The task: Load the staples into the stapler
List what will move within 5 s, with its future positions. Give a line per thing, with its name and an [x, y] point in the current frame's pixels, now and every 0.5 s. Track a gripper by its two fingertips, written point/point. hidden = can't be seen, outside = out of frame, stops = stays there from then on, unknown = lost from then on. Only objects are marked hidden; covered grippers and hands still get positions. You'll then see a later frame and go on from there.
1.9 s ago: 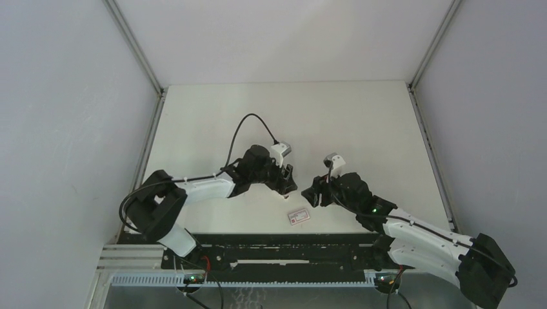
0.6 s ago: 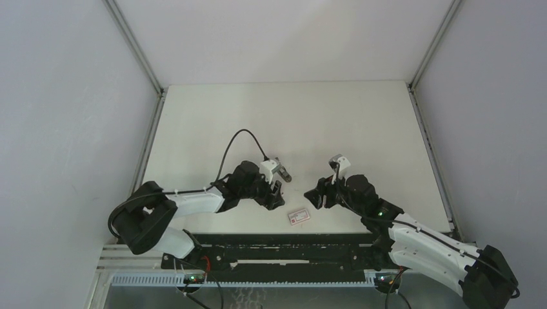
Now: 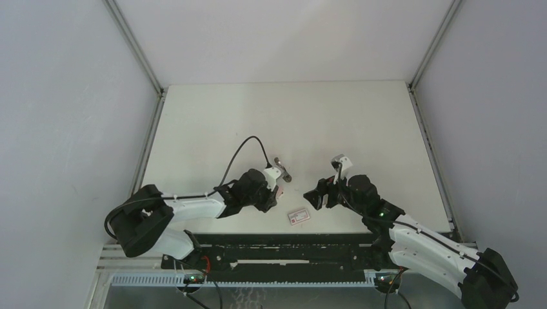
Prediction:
pink mini stapler: [279, 193] [289, 188] [291, 191] [292, 194] [303, 183] [312, 167] [316, 160] stops
robot's left gripper: [272, 199]/[275, 202] [287, 193]/[288, 195] [288, 196]/[290, 199] [289, 199]/[291, 202] [284, 191]/[293, 206] [246, 167]/[265, 176] [246, 171]/[264, 179] [254, 168]/[272, 176] [268, 154]/[284, 158] [279, 156]/[285, 158] [281, 157]/[283, 158]
robot's right gripper: [305, 194]/[318, 187] [299, 191]/[311, 190] [292, 188]/[303, 192] [292, 188]/[295, 190] [296, 183]/[300, 184] [321, 159]/[325, 161] [310, 152]/[324, 156] [333, 142]/[349, 148] [333, 155]/[348, 158] [329, 164]/[343, 165] [329, 168]/[343, 169]

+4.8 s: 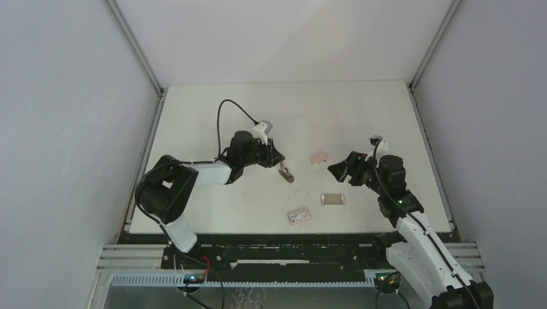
grey mini stapler: [285, 172] [280, 174] [276, 182] hidden hidden hidden [280, 187] [281, 193] [275, 203] stops
robot's left gripper: [282, 156]/[284, 157] [278, 159]/[281, 160] [275, 169]/[278, 171] [278, 176]/[284, 179] [279, 176]/[295, 186] [276, 176]/[290, 184] [283, 178]/[296, 185] [278, 187]/[290, 193] [270, 197]/[283, 202] [262, 187]/[278, 195] [262, 207]/[277, 213]
robot's right gripper: [329, 167]/[343, 168] [324, 171]/[338, 171] [309, 180]/[324, 179] [311, 177]/[326, 176] [315, 175]/[330, 175] [318, 178]/[333, 177] [318, 180]/[334, 180] stops

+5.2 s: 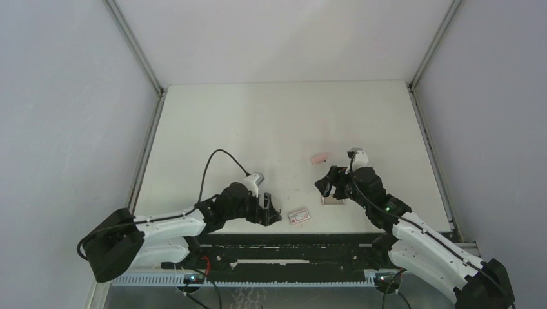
grey mini stapler: hidden hidden hidden [280, 197] [281, 198] [286, 201] [289, 201] [292, 203] [293, 205] [292, 200] hidden
robot's left gripper: [266, 212]/[281, 217] [284, 209]/[297, 214] [292, 203]/[303, 212] [271, 182]/[284, 196] [275, 192]/[283, 205] [283, 200]/[286, 207] [285, 200]/[288, 204] [291, 202]/[294, 206] [291, 204]/[294, 209] [289, 199]/[292, 204] [283, 165]/[287, 167]
robot's right gripper: [316, 183]/[332, 182] [317, 182]/[333, 181] [318, 182]/[334, 181] [319, 181]/[334, 180] [319, 181]/[334, 180] [320, 181]/[335, 180] [308, 190]/[322, 191] [294, 196]/[305, 197] [295, 199]/[297, 199] [293, 191]/[306, 192] [321, 174]/[341, 176]

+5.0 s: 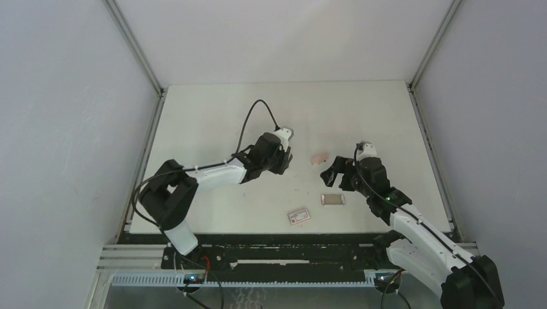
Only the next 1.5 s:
robot's left gripper: [283, 163]/[288, 166] [290, 166]/[295, 168] [286, 163]/[301, 170] [232, 139]/[249, 140]
robot's right gripper: [322, 174]/[342, 176] [323, 176]/[343, 178] [323, 177]/[343, 179] [337, 154]/[358, 157]

